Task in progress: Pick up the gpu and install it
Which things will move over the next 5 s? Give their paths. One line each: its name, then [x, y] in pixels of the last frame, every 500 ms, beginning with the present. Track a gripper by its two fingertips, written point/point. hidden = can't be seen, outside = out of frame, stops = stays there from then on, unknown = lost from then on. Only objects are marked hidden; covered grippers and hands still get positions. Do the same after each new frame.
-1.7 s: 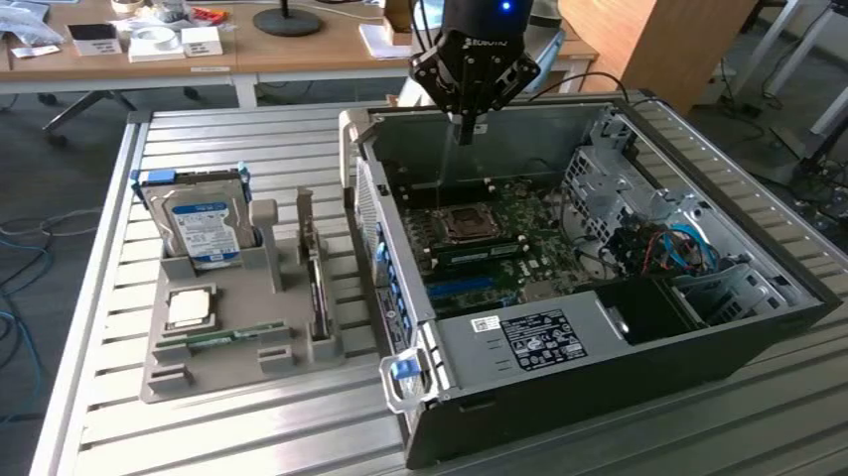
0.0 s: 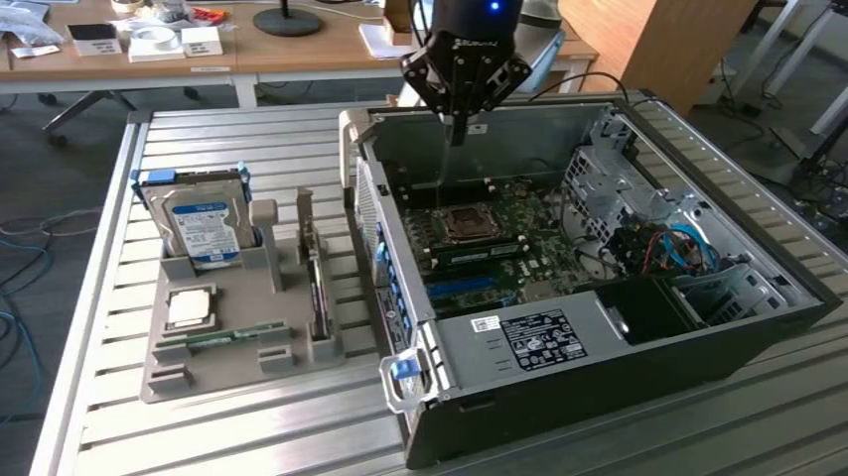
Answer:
gripper: [453, 141]/[452, 141] [450, 141]/[449, 141] [446, 141]/[446, 141] [441, 142]/[440, 142] [435, 143]/[434, 143] stops

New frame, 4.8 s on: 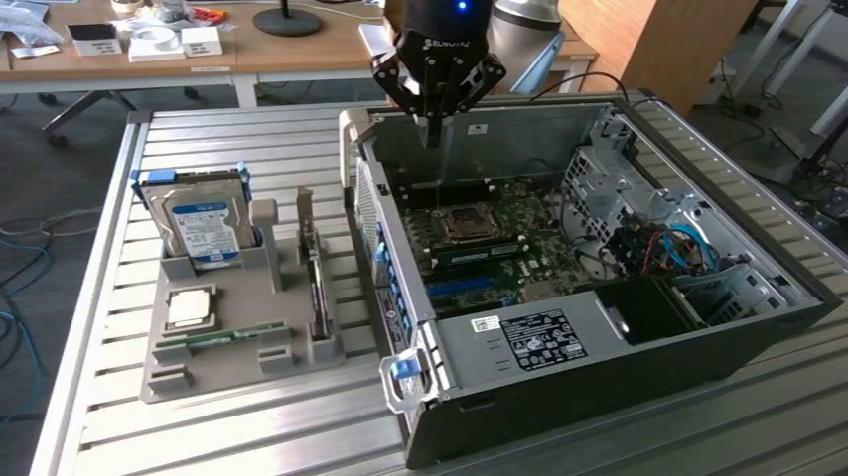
gripper: [429, 143]/[428, 143] [427, 143]/[426, 143] [422, 144]/[421, 144] [417, 144]/[417, 144] [417, 144]/[417, 144] [416, 144]/[415, 144] stops

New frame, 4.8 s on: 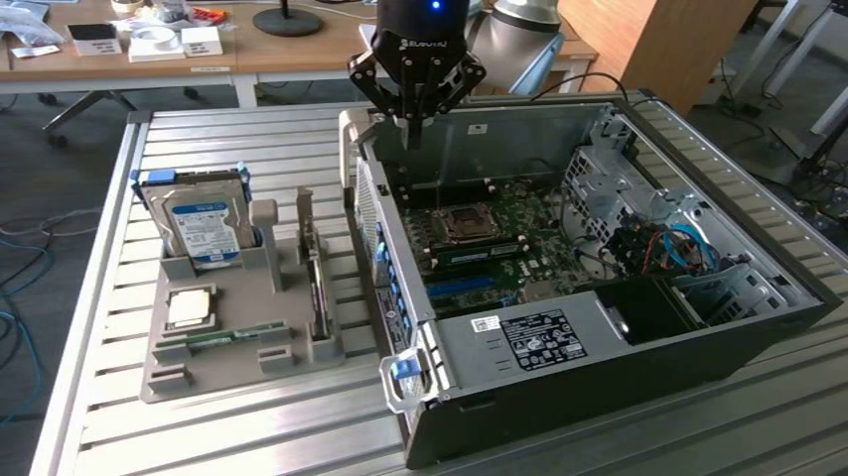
gripper: [410, 145]/[410, 145] [409, 145]/[409, 145] [405, 145]/[404, 145] [400, 146]/[399, 146] [395, 146]/[395, 146] [392, 147]/[392, 147] [388, 147]/[387, 147] [381, 148]/[380, 148] [372, 149]/[372, 149] [364, 149]/[364, 149] [363, 149]/[362, 149]

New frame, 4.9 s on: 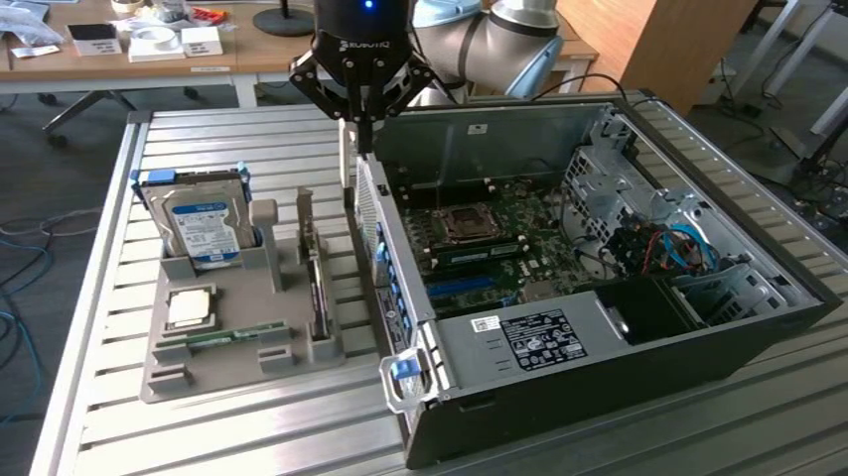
gripper: [363, 149]/[362, 149] [363, 149]/[362, 149] [361, 150]/[360, 150] [356, 150]/[356, 150] [356, 150]/[355, 150] [354, 150]/[354, 150] [354, 150]/[354, 150] [353, 150]/[352, 150] [346, 151]/[346, 151] [337, 152]/[337, 152] [330, 153]/[330, 153]

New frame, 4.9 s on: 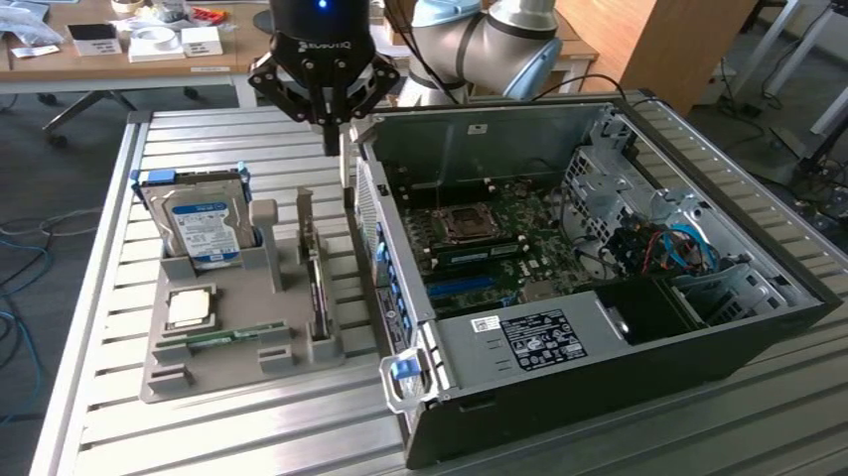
gripper: [332, 153]/[331, 153] [325, 153]/[324, 153] [318, 154]/[318, 154] [313, 154]/[312, 154] [311, 154]/[310, 155] [310, 155]/[309, 155] [307, 155]/[306, 155] [303, 155]/[302, 155] stops

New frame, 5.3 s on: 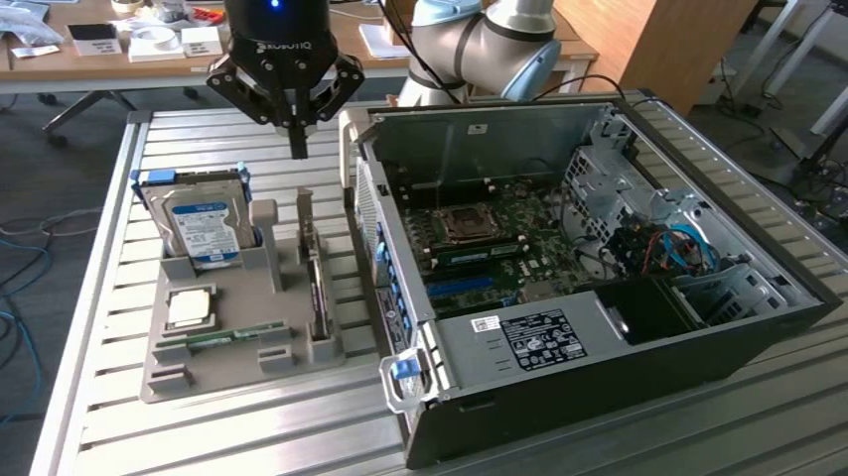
gripper: [300, 156]/[299, 156] [298, 156]/[297, 156] [294, 156]/[294, 156] [292, 156]/[292, 156] [291, 156]/[290, 156] [290, 157]/[290, 157] [291, 159]/[290, 159] [292, 166]/[291, 166] [293, 173]/[292, 173] [294, 181]/[293, 181] [295, 187]/[294, 187]

